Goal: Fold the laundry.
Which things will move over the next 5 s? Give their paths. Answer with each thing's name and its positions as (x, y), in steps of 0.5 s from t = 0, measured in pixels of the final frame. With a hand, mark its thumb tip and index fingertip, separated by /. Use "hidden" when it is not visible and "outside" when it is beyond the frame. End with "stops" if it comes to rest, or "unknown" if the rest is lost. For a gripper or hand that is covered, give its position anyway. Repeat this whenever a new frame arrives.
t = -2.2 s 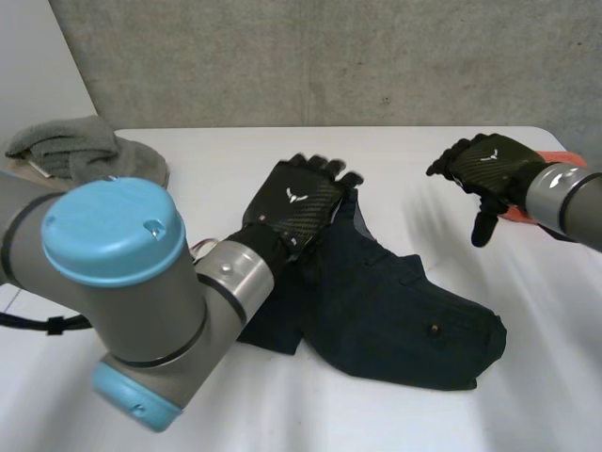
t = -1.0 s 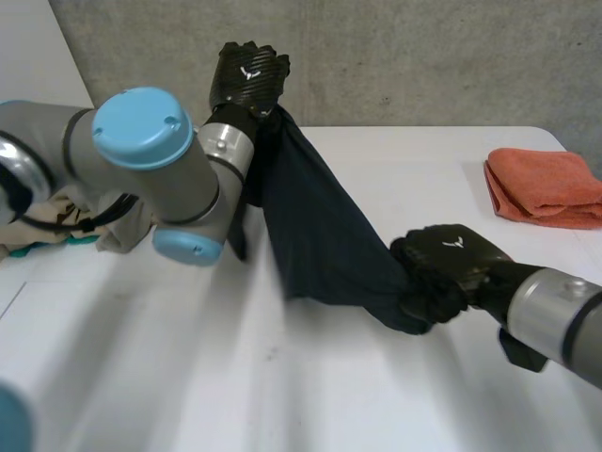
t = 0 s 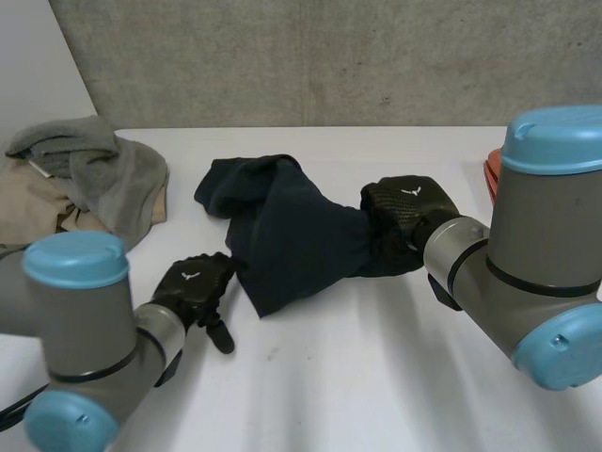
dark navy shorts: (299, 227) (301, 220) (305, 185) (329, 198) (357, 226) (363, 228) (357, 242) (350, 257) (346, 266) stops
left black robot hand: (229, 348)/(244, 266) (277, 309)/(275, 251) (209, 162)/(212, 137) (205, 108)/(197, 59) (220, 78)/(199, 0) (267, 284)/(294, 204) (252, 284)/(271, 216) (236, 284)/(248, 228) (218, 301)/(229, 247) (216, 322)/(230, 277) (231, 305)/(243, 285)
right black robot hand: (381, 247)/(367, 220) (365, 226)/(349, 196) (414, 163)/(397, 130) (421, 146)/(408, 93) (417, 143)/(406, 65) (462, 262)/(439, 218) (448, 256)/(427, 220) (434, 250)/(415, 221) (424, 242)/(405, 217) (425, 239)/(406, 214) (441, 270)/(418, 237)

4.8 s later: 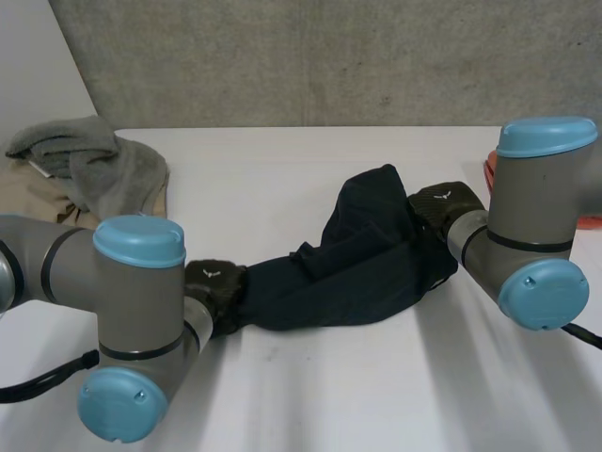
dark navy shorts: (348, 266) (340, 264) (339, 250) (343, 222) (328, 105) (327, 194) (327, 307) (320, 314) (319, 314) (313, 315) (315, 308)
left black robot hand: (232, 315)/(245, 296) (229, 292)/(240, 269) (222, 275)/(232, 250) (195, 151)/(206, 122) (175, 91)/(193, 64) (185, 256)/(213, 220) (207, 404)/(241, 358) (246, 282)/(269, 241) (273, 271)/(290, 251) (238, 273)/(251, 255) (203, 327)/(227, 276)
right black robot hand: (431, 245)/(413, 222) (457, 309)/(426, 258) (448, 266)/(432, 240) (476, 132)/(458, 105) (467, 78)/(450, 54) (463, 207)/(442, 186) (460, 344)/(433, 325) (455, 336)/(429, 314) (454, 338)/(427, 317) (446, 345)/(420, 324) (451, 330)/(425, 306)

